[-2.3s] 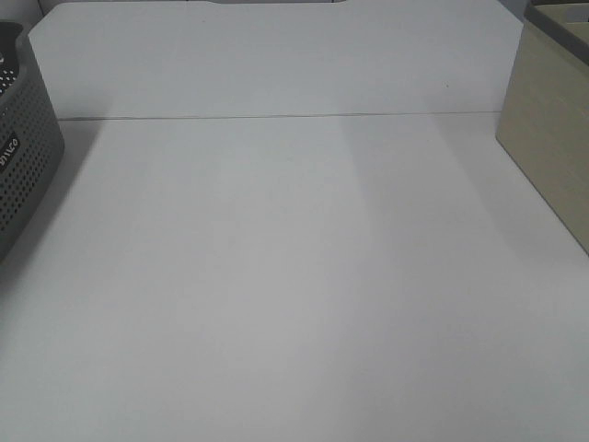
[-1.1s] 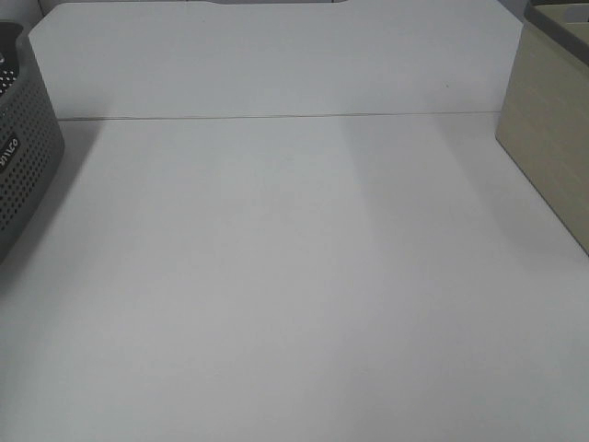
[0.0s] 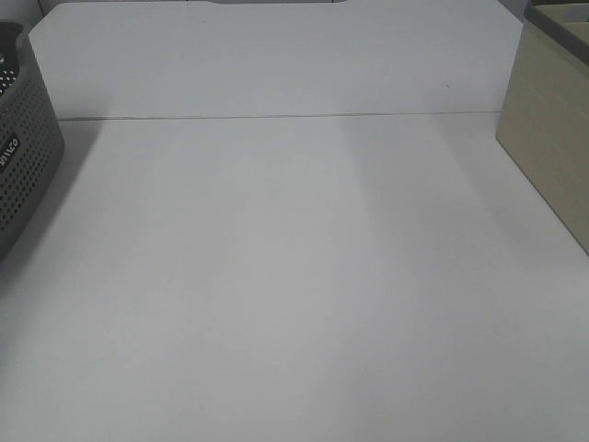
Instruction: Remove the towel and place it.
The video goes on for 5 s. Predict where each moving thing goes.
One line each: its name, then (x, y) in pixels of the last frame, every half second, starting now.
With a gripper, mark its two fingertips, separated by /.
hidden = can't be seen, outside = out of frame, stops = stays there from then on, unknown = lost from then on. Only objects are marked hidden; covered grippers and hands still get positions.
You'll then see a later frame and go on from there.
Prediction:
blue towel: hidden hidden hidden hidden hidden (3, 53) (47, 45) (119, 58) (132, 59) (153, 70) (171, 80)
right gripper: outside outside outside outside outside outside outside outside outside (411, 124)/(461, 85) (338, 69)/(370, 35)

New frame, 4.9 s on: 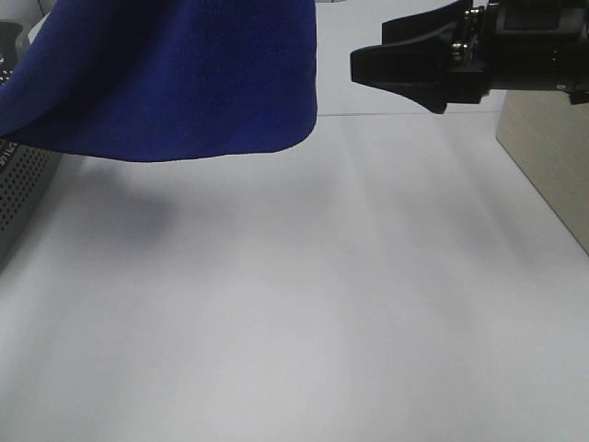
blue towel: (172, 79) (167, 85) (169, 94) (185, 95) (263, 95) (374, 116) (341, 109) (283, 118) (272, 100) (286, 70) (288, 65)
right gripper: (352, 65)/(383, 32) (245, 96)/(284, 51) (232, 131)/(249, 108) (275, 126)/(279, 118) (341, 99)/(343, 93) outside outside outside outside outside outside

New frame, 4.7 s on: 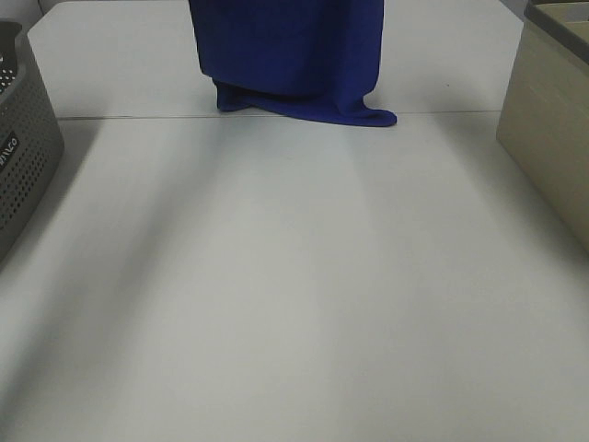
blue towel: (293, 55) (284, 74) (276, 93) (269, 108) (288, 73) (305, 50) (314, 73) (319, 105) (324, 144) (323, 195) (320, 241)
left gripper: outside outside outside outside outside outside outside (166, 87)/(157, 89) (153, 126)/(144, 128) (127, 218)/(116, 222) (106, 311)/(95, 314)
right gripper: outside outside outside outside outside outside outside (450, 120)/(458, 122) (461, 168)/(470, 170) (480, 267)/(490, 270) (493, 349)/(504, 353)

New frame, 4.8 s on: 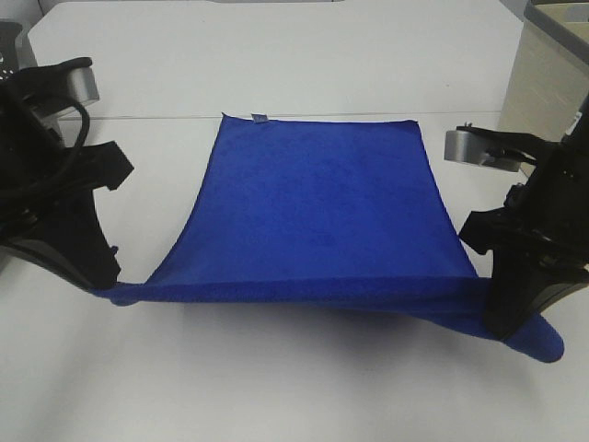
blue towel: (320, 230) (320, 257) (320, 285) (320, 303) (320, 305) (322, 307) (324, 308) (330, 309) (346, 310) stops
left gripper: (109, 287)/(98, 291) (100, 345)/(89, 348) (91, 403)/(79, 404) (88, 440)/(76, 440) (98, 440)/(86, 440) (103, 440)/(91, 440) (120, 440)/(108, 440) (112, 440)/(98, 440) (87, 440)/(65, 440) (97, 435)/(64, 434) (84, 322)/(37, 319)
right gripper: (491, 332)/(502, 337) (497, 374)/(508, 376) (504, 415)/(515, 416) (508, 440)/(519, 440) (505, 440)/(517, 440) (496, 440)/(508, 440) (495, 440)/(507, 440) (504, 440)/(517, 440) (518, 440)/(543, 440) (498, 432)/(580, 432) (517, 281)/(586, 282)

